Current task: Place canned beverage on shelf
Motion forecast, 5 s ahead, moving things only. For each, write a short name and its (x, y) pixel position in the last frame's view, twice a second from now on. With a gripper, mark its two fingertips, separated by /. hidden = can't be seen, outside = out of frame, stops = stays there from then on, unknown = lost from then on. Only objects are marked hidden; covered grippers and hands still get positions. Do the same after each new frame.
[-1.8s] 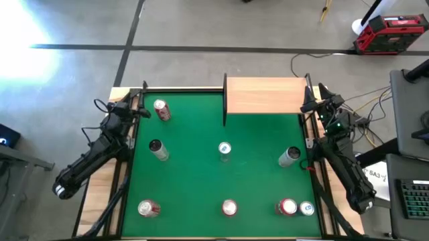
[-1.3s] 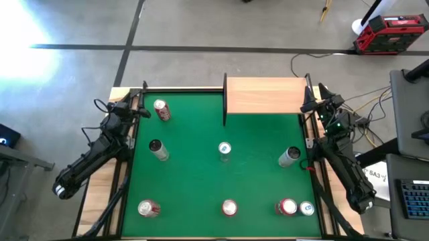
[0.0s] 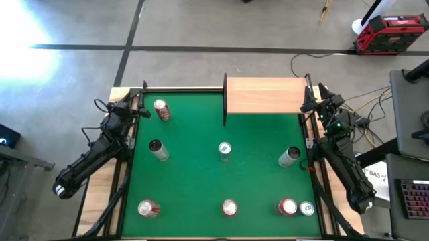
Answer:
robot's right gripper: (304, 85)/(317, 83) (304, 85)/(317, 83) (304, 85)/(317, 83) (304, 85)/(317, 83) (304, 85)/(317, 83) (304, 85)/(317, 83) (295, 93)/(304, 87) (291, 99)/(301, 95) (298, 114)/(310, 111) (297, 114)/(309, 113) (282, 120)/(291, 114)

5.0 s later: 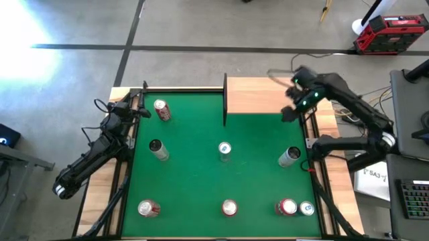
robot's right gripper: (282, 120)/(291, 114) (288, 136)/(302, 129) (286, 154)/(300, 147) (285, 159)/(300, 152) (285, 159)/(300, 155) (285, 157)/(300, 152) (286, 159)/(299, 151) (286, 159)/(299, 151) (285, 161)/(298, 152) (286, 160)/(297, 152) (282, 154)/(291, 151)

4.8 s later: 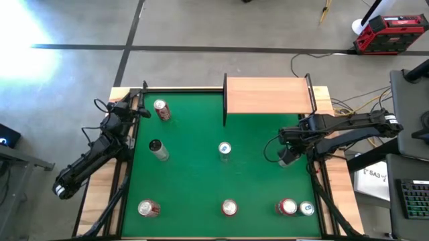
tall white can with black top: (288, 157) (281, 147) (274, 137) (262, 132) (256, 132) stops
robot's right gripper: (287, 159)/(295, 153) (277, 145)/(288, 145) (272, 137)/(284, 138) (254, 130)/(265, 131) (249, 129)/(261, 130) (251, 130)/(264, 130) (252, 131)/(265, 130) (251, 134)/(268, 132) stops

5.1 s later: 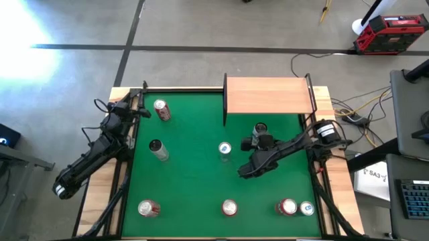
tall white can with black top: (259, 134) (259, 134) (259, 134) (260, 133) (267, 122) (280, 103) (293, 85) (298, 78) (303, 75) stops
robot's right gripper: (252, 134)/(268, 136) (250, 134)/(266, 135) (252, 130)/(265, 132) (253, 133)/(264, 135) (259, 122)/(270, 123) (273, 100)/(285, 101) (287, 81)/(299, 87) (294, 74)/(304, 80) (301, 71)/(310, 79) (300, 68)/(310, 75) (298, 66)/(308, 74)

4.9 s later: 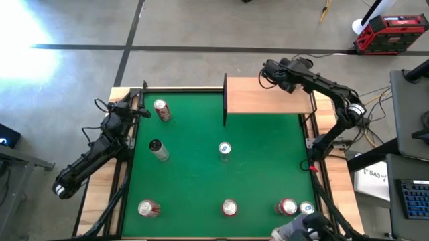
dark green can with silver top: (303, 208) (303, 208) (303, 208) (303, 208) (303, 208) (303, 208) (303, 208) (303, 208) (302, 204) (299, 193) (297, 182)
robot's right gripper: (299, 67)/(308, 74) (298, 66)/(309, 73) (294, 71)/(310, 79) (285, 106)/(302, 111) (287, 147)/(304, 153) (293, 177)/(312, 184) (301, 202)/(320, 211) (300, 203)/(319, 212) (299, 203)/(317, 212) (299, 206)/(310, 212) (295, 198)/(306, 203)

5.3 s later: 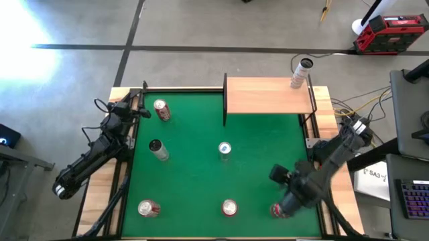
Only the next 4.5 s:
dark green can with silver top: (295, 175) (267, 139) (255, 131) (254, 133) stops
robot's right gripper: (283, 178)/(293, 183) (258, 145)/(269, 148) (249, 134)/(259, 135) (249, 131)/(259, 135) (247, 131)/(257, 135) (244, 132)/(261, 137) (261, 165)/(281, 167) (274, 200)/(294, 204) (273, 208)/(292, 218) (275, 206)/(290, 218)

